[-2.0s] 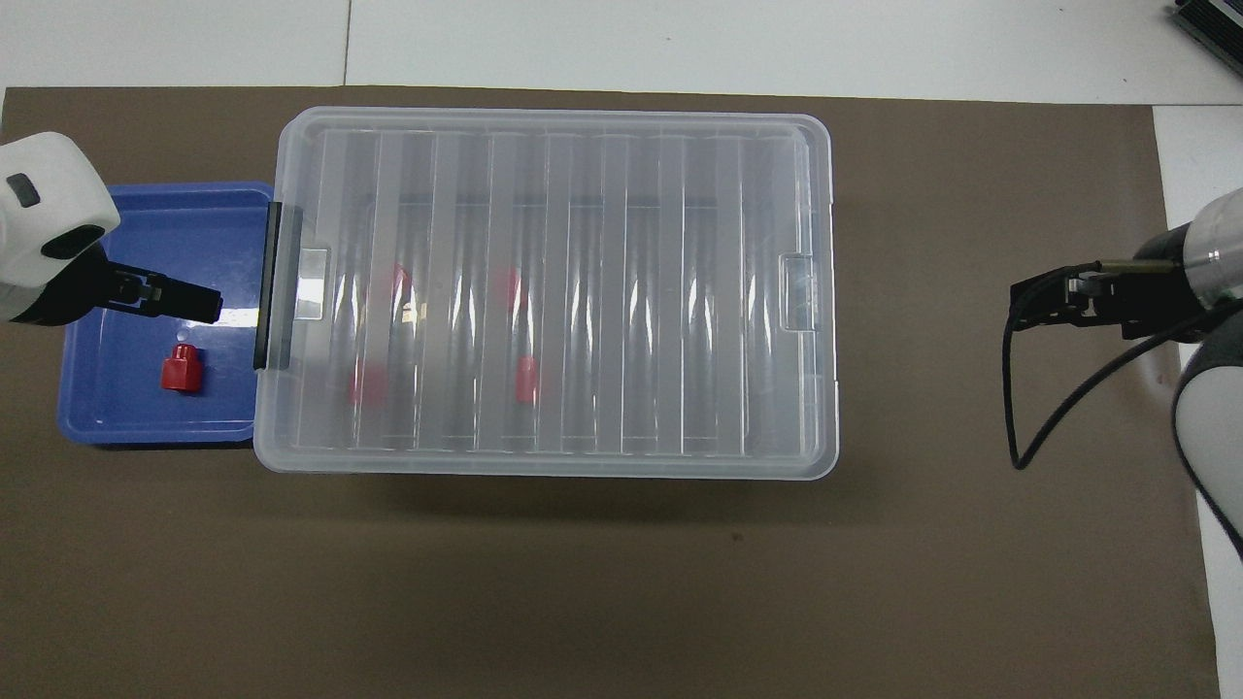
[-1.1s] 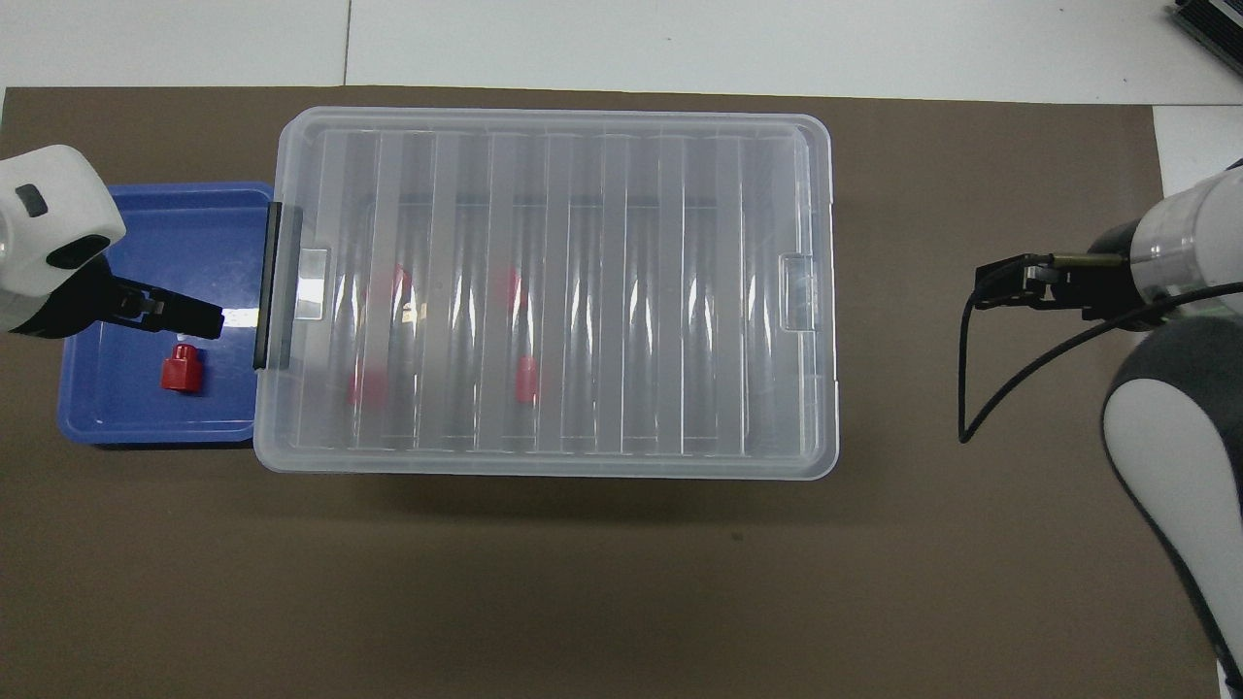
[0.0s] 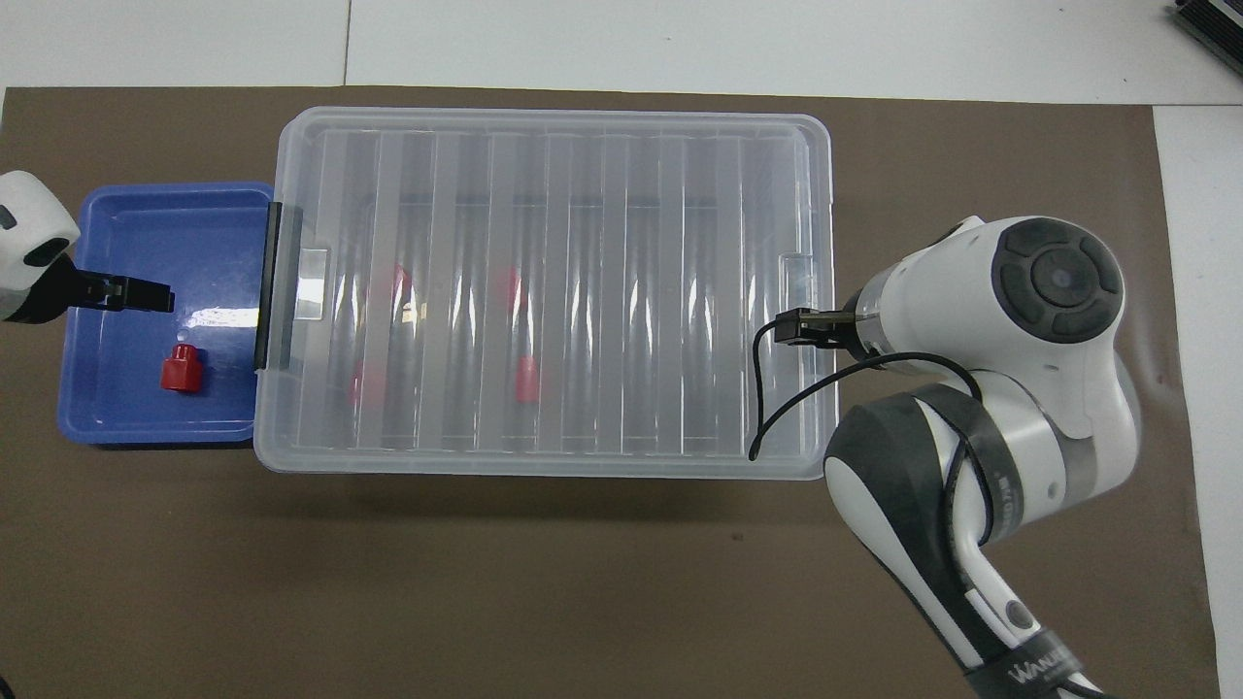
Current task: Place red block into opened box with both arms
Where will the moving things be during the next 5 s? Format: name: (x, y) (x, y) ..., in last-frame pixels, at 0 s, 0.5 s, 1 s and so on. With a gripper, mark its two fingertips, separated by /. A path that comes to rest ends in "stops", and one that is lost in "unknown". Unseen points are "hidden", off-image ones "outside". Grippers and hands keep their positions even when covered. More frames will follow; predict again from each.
red block: (181, 369) (181, 369) (177, 364) (159, 342) (226, 302) (374, 294) (420, 327) (447, 328) stops
clear ribbed plastic lid: (552, 291) (557, 291) (626, 291) (683, 292) (741, 296) (770, 299) stops
robot's left gripper: (197, 330)/(124, 327) (211, 373)/(142, 369) (198, 375)/(167, 373) (113, 338)/(83, 340) (274, 277)/(246, 295) (410, 296)/(384, 310) (434, 324)/(408, 332) (458, 322)/(434, 329) (452, 324)/(428, 329) (451, 323)/(423, 329) (457, 314)/(391, 328)
robot's right gripper: (881, 344)/(800, 339) (906, 335)/(827, 338) (964, 316)/(889, 334) (1016, 314)/(943, 336) (1077, 312)/(1007, 342) (1100, 314)/(1031, 345) (1115, 312)/(1041, 341) (1083, 309)/(991, 316) (1095, 301)/(991, 299) (1110, 307)/(1005, 303) (1133, 327)/(1028, 319)

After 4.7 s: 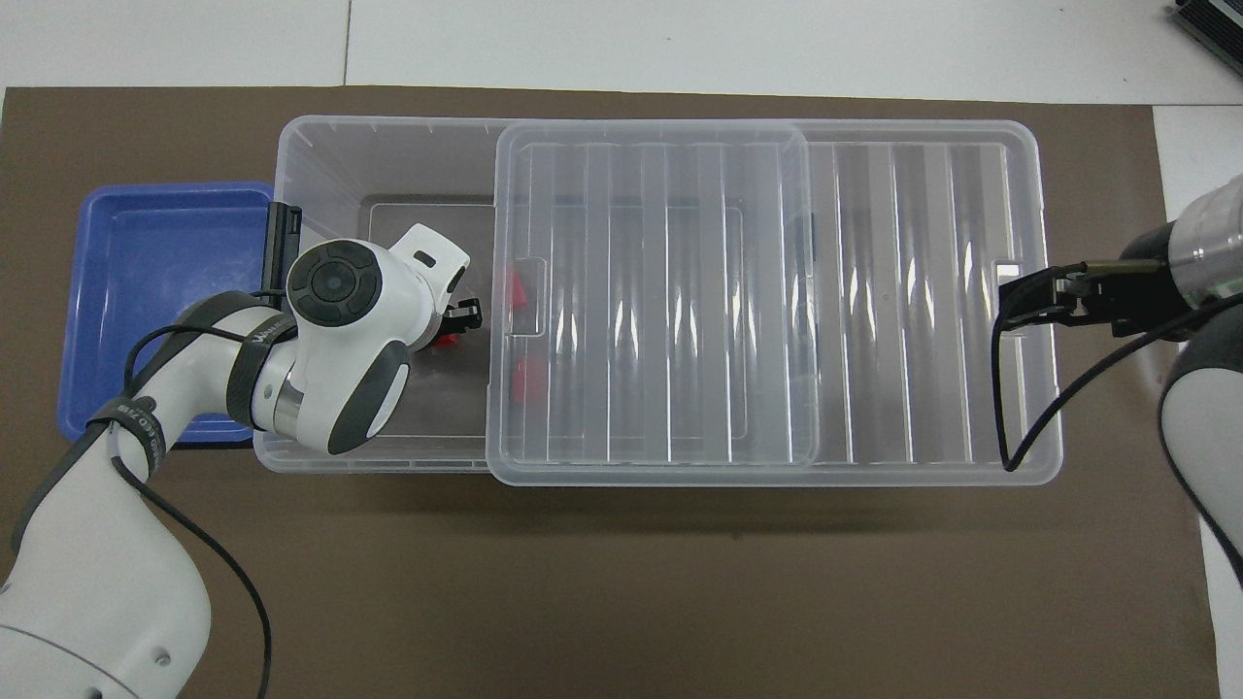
clear ribbed plastic lid: (771, 301) (771, 301) (771, 301) (771, 301) (771, 301) (771, 301) (771, 301) (747, 300) (697, 295) (622, 292) (568, 291)
robot's left gripper: (456, 321)/(414, 330) (444, 305)/(377, 320) (417, 287)/(344, 308) (276, 274)/(184, 295) (94, 295)/outside (123, 307)/(21, 308) (115, 313)/(7, 312) (131, 326)/(25, 324) (135, 322)/(29, 319) (196, 311)/(92, 300) (189, 310)/(85, 300)
robot's right gripper: (1113, 323)/(1008, 318) (1139, 328)/(1033, 319) (1136, 329)/(1031, 320) (1124, 321)/(1031, 313) (1085, 312)/(1062, 308) (1089, 309)/(1089, 309) (1086, 316)/(1085, 315) (1047, 316)/(1046, 315) (957, 317)/(957, 317) (885, 331)/(884, 331) (848, 343)/(847, 343)

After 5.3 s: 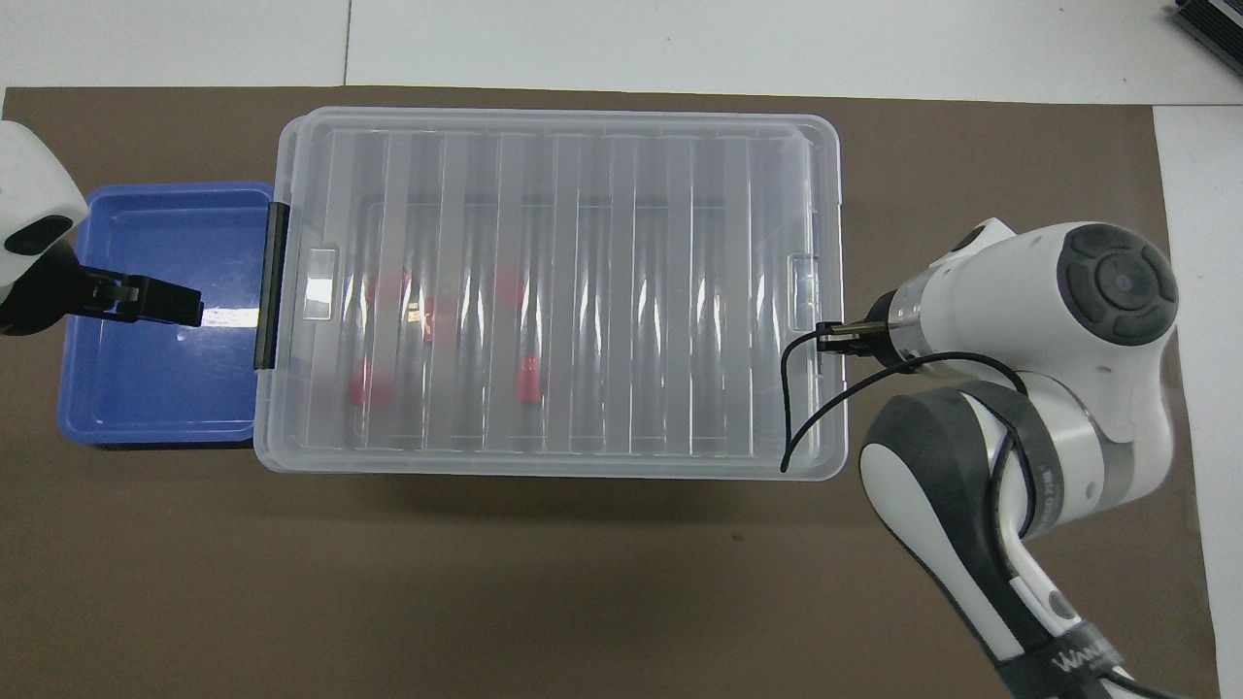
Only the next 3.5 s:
robot's right gripper: (846, 344)/(845, 344) (853, 340)/(853, 340) (837, 339)/(836, 339) (851, 333)/(850, 333) (963, 334)/(935, 330) (1101, 318)/(997, 308) (1111, 332)/(1004, 324) (1108, 341)/(1000, 334)

